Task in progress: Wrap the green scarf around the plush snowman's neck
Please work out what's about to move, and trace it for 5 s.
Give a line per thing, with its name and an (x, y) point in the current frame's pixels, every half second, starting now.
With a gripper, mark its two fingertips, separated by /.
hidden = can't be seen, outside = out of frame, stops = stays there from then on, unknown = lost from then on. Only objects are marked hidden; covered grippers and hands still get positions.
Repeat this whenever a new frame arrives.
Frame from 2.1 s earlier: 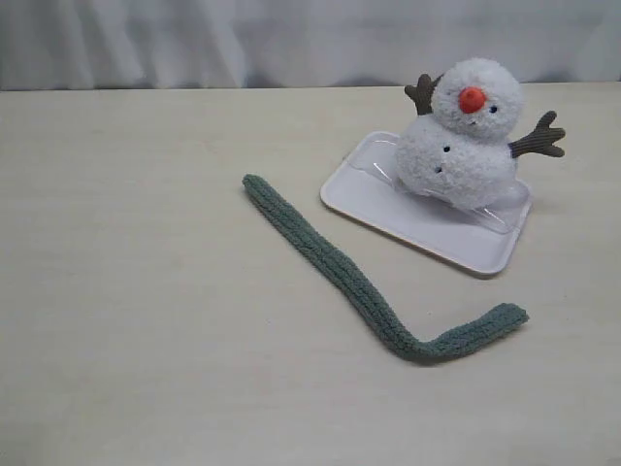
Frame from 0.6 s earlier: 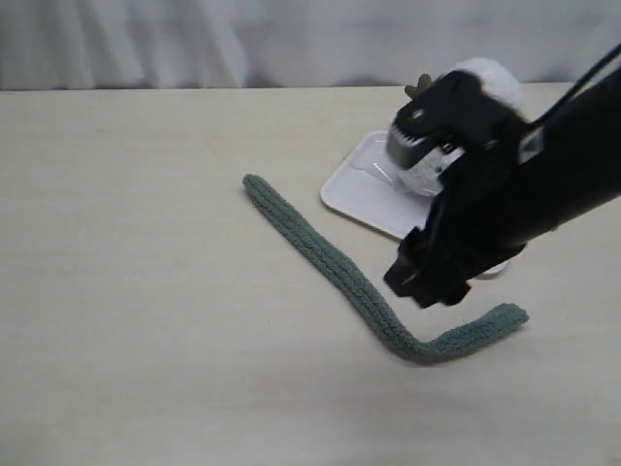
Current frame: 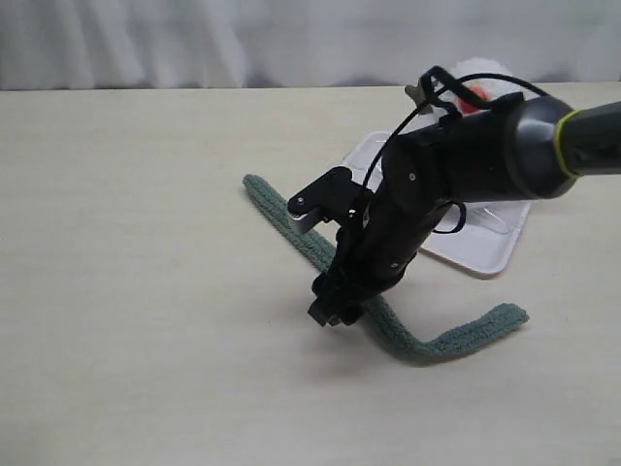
green scarf: (367, 287) (368, 271) (383, 212) (426, 150) (465, 132) (459, 109) (463, 110) (462, 113) (463, 122) stops
robot's right gripper: (323, 318)/(364, 278) (349, 306)/(351, 303) (323, 176)/(326, 170) (487, 58)/(492, 52) (433, 82)/(437, 77) (464, 48)/(467, 43) (513, 38)/(516, 34) (503, 37)/(511, 28) (485, 64)/(537, 27) (508, 47)/(514, 44) (501, 52)/(504, 51)

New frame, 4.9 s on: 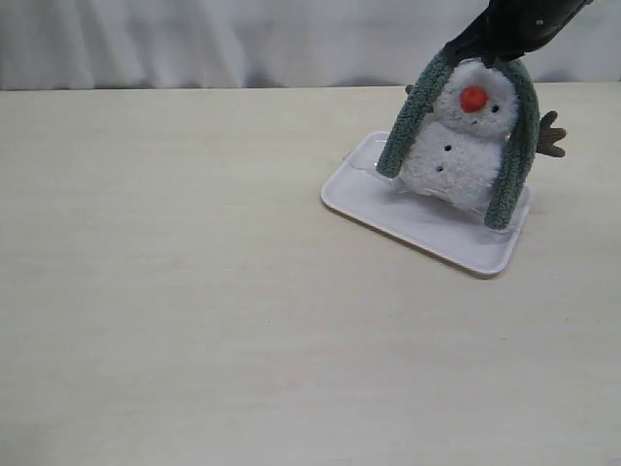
green scarf: (463, 123) (470, 124) (467, 126) (467, 126) (467, 126) (467, 126) (467, 126) (467, 126) (466, 128) (462, 144) (460, 150)
white plush snowman: (466, 139) (472, 137) (469, 138) (469, 138) (469, 138) (469, 138) (469, 138) (469, 138) (467, 139) (461, 152) (459, 157)
robot's left gripper: outside outside outside outside outside outside (98, 14)/(98, 14) (296, 99)/(296, 99) (336, 92)/(336, 92) (371, 89)/(380, 124) (410, 94)/(425, 126)
robot's right gripper: (488, 61)/(491, 59) (524, 66)/(528, 65) (524, 58)/(528, 57) outside (555, 9)/(560, 8) (562, 12)/(567, 11) (541, 36)/(546, 35) (503, 66)/(528, 62) (472, 83)/(492, 77) (443, 128)/(461, 121) (443, 131)/(460, 124)

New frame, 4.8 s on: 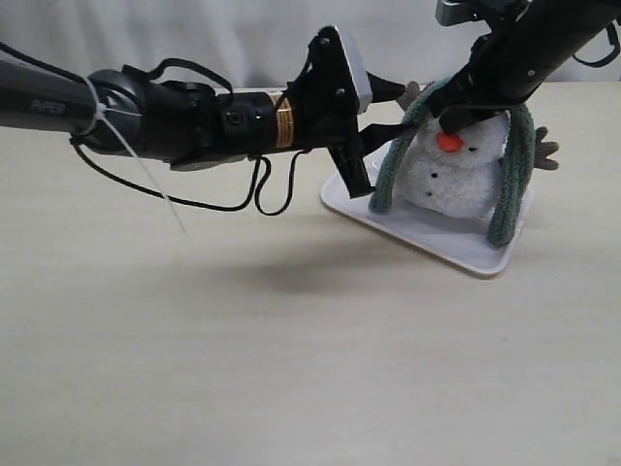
green scarf: (460, 150) (460, 150) (455, 149) (454, 149) (457, 138) (460, 133) (463, 130) (465, 128) (464, 133) (465, 139) (465, 143)
white plush snowman: (459, 157) (459, 157) (459, 157) (460, 159) (464, 148) (467, 143) (470, 139) (473, 135) (472, 134) stops
robot's left gripper: (400, 91)/(411, 129) (414, 112)/(415, 114) (418, 101)/(418, 102) (418, 129)/(419, 131) (401, 115)/(416, 147) (415, 121)/(430, 154) (425, 123)/(440, 157) (434, 127)/(448, 161) (442, 113)/(456, 148) (443, 109)/(457, 144) (438, 84)/(453, 121)
robot's right gripper: (443, 131)/(460, 124) (443, 131)/(460, 124) (443, 132)/(460, 125) (444, 135)/(461, 127) (450, 86)/(483, 71) (510, 74)/(539, 67) (509, 84)/(524, 82) (530, 74)/(534, 74) (524, 73)/(527, 72) (519, 120)/(525, 119) (494, 56)/(535, 47)

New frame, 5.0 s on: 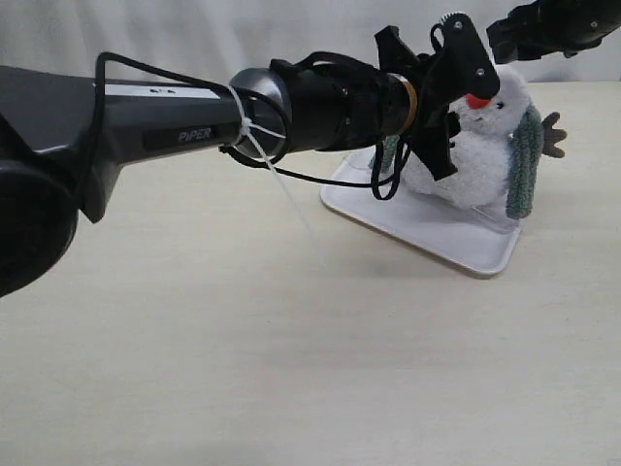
green scarf: (465, 143) (465, 145) (463, 145) (462, 145) (462, 146) (453, 142) (454, 141) (454, 139) (454, 138) (455, 136) (452, 146)
white plush snowman: (469, 138) (469, 138) (469, 137) (469, 137) (469, 140) (457, 152) stops
robot's left gripper: (438, 84)/(453, 121) (413, 87)/(424, 128) (394, 108)/(402, 148) (394, 108)/(402, 148) (398, 109)/(409, 148) (380, 138)/(388, 176) (380, 120)/(390, 143) (385, 92)/(397, 108) (398, 126)/(409, 145) (415, 91)/(415, 91) (411, 153)/(411, 153)
robot's right gripper: (494, 56)/(535, 47) (469, 69)/(511, 58) (457, 84)/(460, 83) (494, 28)/(498, 27) (497, 78)/(500, 77) (448, 106)/(451, 104) (458, 110)/(461, 108) (461, 112)/(464, 110) (461, 112)/(464, 110) (462, 115)/(465, 113) (463, 117)/(466, 116)

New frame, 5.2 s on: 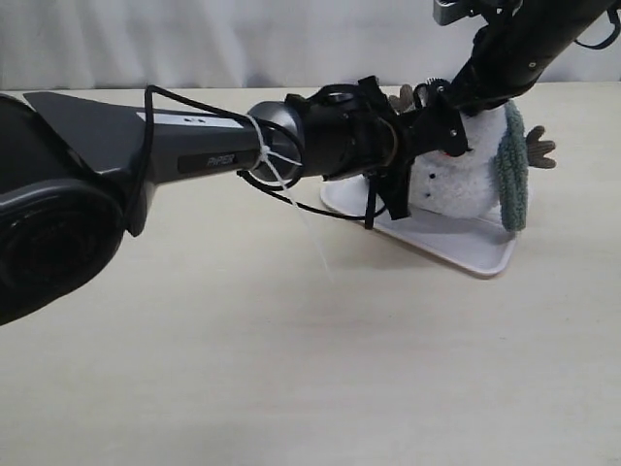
white plush snowman: (457, 155) (457, 152) (459, 148) (461, 142) (462, 141) (461, 141) (458, 144) (455, 147) (461, 141) stops
robot's left gripper: (404, 154)/(404, 154) (396, 168)/(396, 168) (374, 154)/(374, 154) (341, 123)/(341, 123) (330, 75)/(330, 75) (317, 115)/(317, 115) (315, 119)/(315, 119) (315, 119)/(315, 119) (311, 126)/(311, 126) (318, 111)/(318, 111) (302, 118)/(330, 152)
robot's right gripper: (462, 116)/(465, 114) (461, 103)/(464, 102) (446, 99)/(478, 84) (520, 23)/(561, 15) (527, 76)/(546, 78) (511, 103)/(529, 105) (509, 119)/(512, 119) (498, 120)/(523, 122) (539, 88)/(581, 89) (532, 175)/(571, 167) (508, 187)/(543, 182)

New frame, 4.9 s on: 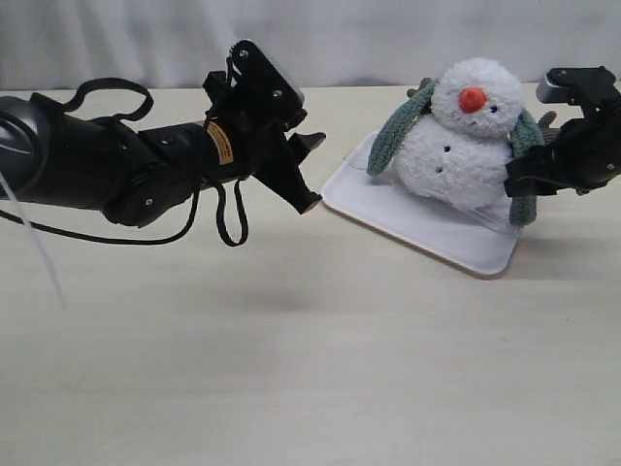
green scarf: (459, 141) (458, 141) (459, 141) (459, 141) (460, 141) (460, 144) (464, 146) (467, 152) (471, 154) (472, 157) (467, 168)
robot's left gripper: (305, 118)/(324, 142) (341, 130)/(372, 163) (366, 142)/(396, 168) (368, 150)/(397, 176) (368, 169)/(375, 175) (380, 181)/(381, 181) (387, 186)/(387, 187) (401, 220)/(402, 221) (415, 219)/(415, 219) (422, 216)/(423, 217) (426, 216)/(426, 216)
robot's right gripper: (509, 188)/(544, 182) (519, 188)/(528, 187) (519, 189)/(526, 188) (518, 188)/(526, 187) (517, 191)/(524, 190) (509, 205)/(512, 205) (503, 191)/(513, 191) (494, 178)/(505, 178) (528, 200)/(568, 193) (509, 207)/(533, 198) (487, 222)/(490, 222)

